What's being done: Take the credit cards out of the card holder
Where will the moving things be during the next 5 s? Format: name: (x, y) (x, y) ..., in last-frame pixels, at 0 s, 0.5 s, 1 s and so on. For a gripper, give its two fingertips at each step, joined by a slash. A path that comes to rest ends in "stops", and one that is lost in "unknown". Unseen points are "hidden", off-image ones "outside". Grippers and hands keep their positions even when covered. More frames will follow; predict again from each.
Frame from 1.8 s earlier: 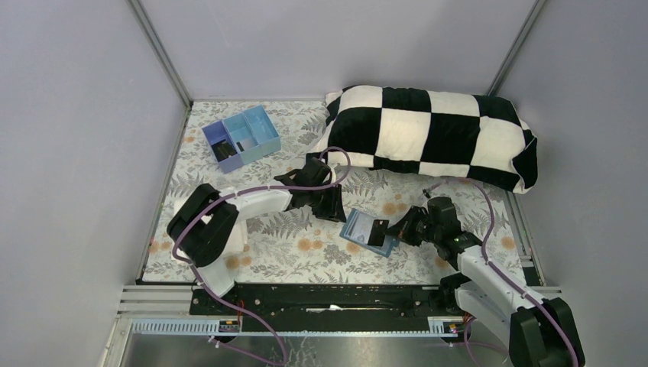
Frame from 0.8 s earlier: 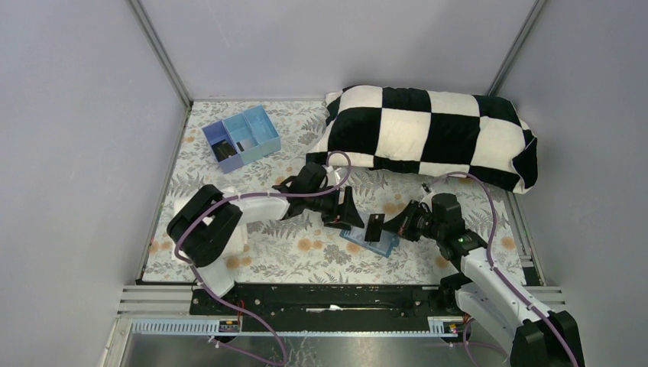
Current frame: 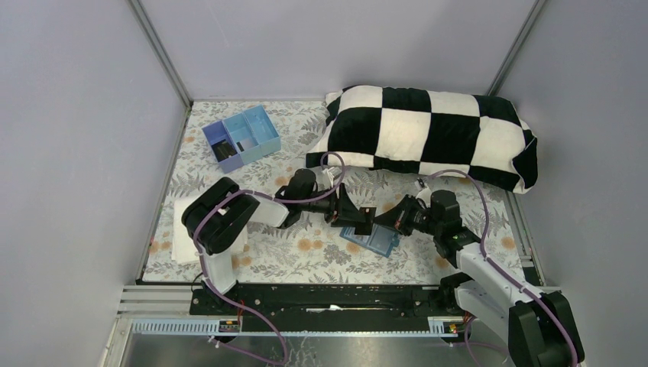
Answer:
black credit card: (364, 221) (349, 208) (267, 152) (231, 134) (225, 142) (224, 145) (224, 143) (223, 143) (220, 147) (220, 150) hidden
robot's left gripper: (360, 224)/(365, 219) (362, 218)/(362, 218) (271, 144)/(271, 144) (231, 128)/(231, 128) (226, 143)/(226, 143) (223, 138)/(223, 138) (221, 136)/(221, 136) (221, 136)/(221, 136) (218, 138)/(218, 138) (221, 143)/(221, 143) (219, 152)/(224, 149)
robot's right gripper: (373, 220)/(373, 220) (370, 217)/(377, 224) (372, 210)/(387, 221) stops

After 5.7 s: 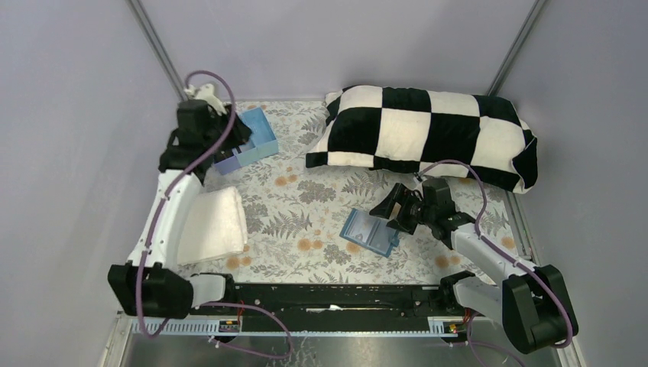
blue card holder: (370, 233) (370, 233) (370, 233) (372, 234) (378, 238) stops
robot's left gripper: (241, 133)/(250, 131) (342, 214)/(350, 214) (354, 220)/(363, 220) (355, 222)/(364, 223) (368, 224)/(376, 224) (386, 232)/(392, 231) (389, 237)/(396, 236) (377, 228)/(384, 227) (369, 232)/(375, 232) (370, 236)/(374, 236) (365, 234)/(370, 234)
robot's right gripper: (370, 213)/(386, 223) (376, 227)/(383, 233) (378, 229)/(385, 235) (377, 229)/(386, 235) (378, 229)/(386, 236) (396, 222)/(406, 230) (414, 220)/(425, 229) (388, 231)/(391, 233) (383, 234)/(386, 237) stops

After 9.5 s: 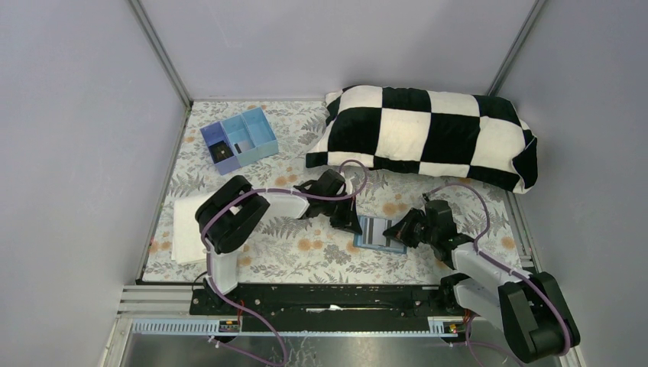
robot's left gripper: (361, 232)/(361, 232) (360, 232)/(360, 232) (354, 233)/(354, 233) (361, 226)/(361, 226) (376, 234)/(380, 234) (380, 230)/(383, 231) (375, 228)/(378, 228) (377, 228)/(380, 228) (375, 232)/(377, 231) (374, 229)/(376, 229) (380, 230)/(382, 230)
robot's right gripper: (384, 233)/(384, 233) (387, 235)/(387, 235) (390, 237)/(390, 237) (394, 237)/(394, 237) (396, 237)/(396, 237) (388, 233)/(395, 238) (387, 232)/(395, 237) (388, 231)/(397, 237) stops

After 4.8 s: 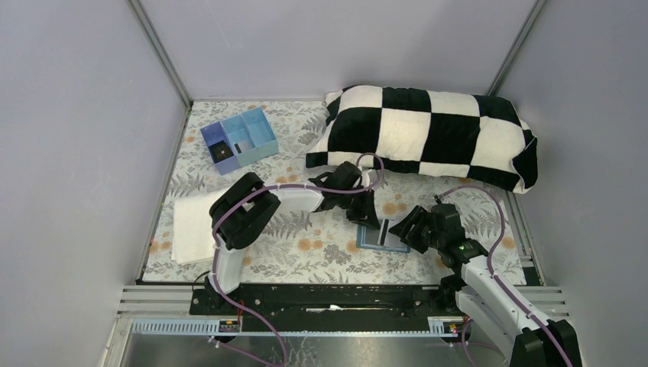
silver credit card with black stripe: (389, 233) (390, 233) (390, 234) (391, 235) (393, 232) (393, 232) (392, 231) (392, 229) (374, 210) (356, 203) (345, 204)
robot's left gripper: (378, 227)/(380, 227) (381, 230)/(383, 230) (381, 230)/(383, 230) (382, 230)/(384, 230) (384, 233)/(386, 233) (384, 234)/(386, 234) (384, 233)/(386, 233) (374, 225)/(378, 225) (347, 205)/(353, 204) (338, 204)/(343, 200) (339, 204)/(341, 200)
robot's right gripper: (389, 229)/(401, 238) (388, 229)/(400, 237) (391, 233)/(396, 237) (395, 239)/(395, 239) (395, 231)/(395, 231) (388, 228)/(391, 230) (392, 230)/(392, 230) (396, 226)/(396, 226) (376, 210)/(376, 210) (359, 204)/(359, 204) (348, 205)/(348, 205)

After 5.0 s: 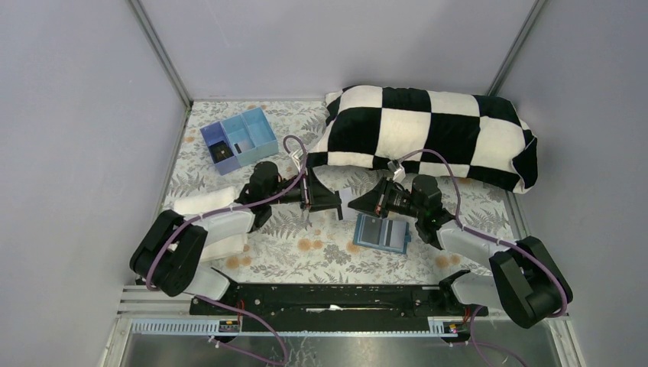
silver credit card with black stripe: (345, 204) (343, 203) (342, 200) (343, 196) (302, 163) hidden hidden hidden hidden hidden (244, 146)
robot's left gripper: (338, 204)/(341, 201) (334, 205)/(338, 202) (336, 204)/(338, 201) (339, 195)/(339, 195) (299, 157)/(299, 157) (254, 139)/(254, 139) (238, 132)/(238, 132) (240, 137)/(240, 137) (242, 139)/(250, 137) (305, 149)/(320, 148) (355, 223)/(369, 225)
robot's right gripper: (348, 205)/(348, 205) (349, 202)/(349, 202) (345, 203)/(345, 203) (344, 200)/(346, 203) (349, 196)/(360, 202) (350, 199)/(364, 206) (348, 203)/(362, 211) (348, 204)/(362, 211) (348, 203)/(362, 211) (370, 211)/(388, 219) (385, 229)/(397, 235)

